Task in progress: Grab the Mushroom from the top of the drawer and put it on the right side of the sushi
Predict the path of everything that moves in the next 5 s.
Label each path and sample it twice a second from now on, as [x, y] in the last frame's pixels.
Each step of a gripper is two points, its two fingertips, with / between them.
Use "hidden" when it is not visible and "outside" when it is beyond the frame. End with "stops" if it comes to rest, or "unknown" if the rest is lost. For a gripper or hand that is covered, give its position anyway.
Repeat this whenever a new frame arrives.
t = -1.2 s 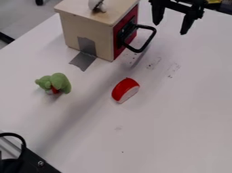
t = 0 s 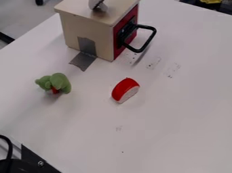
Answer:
white toy mushroom: [97, 4] [97, 4] [97, 4] [98, 5] [99, 5] [105, 10] [133, 35] [161, 70] [171, 97] [171, 104] [171, 108]
black robot gripper: outside outside [87, 0]/[112, 1] [88, 1]/[110, 2] [90, 2]/[109, 5] [96, 6]/[111, 10] [122, 29]/[135, 34] [151, 64]/[163, 71] [161, 86]/[176, 96] [154, 84]/[178, 97] [150, 82]/[179, 98]

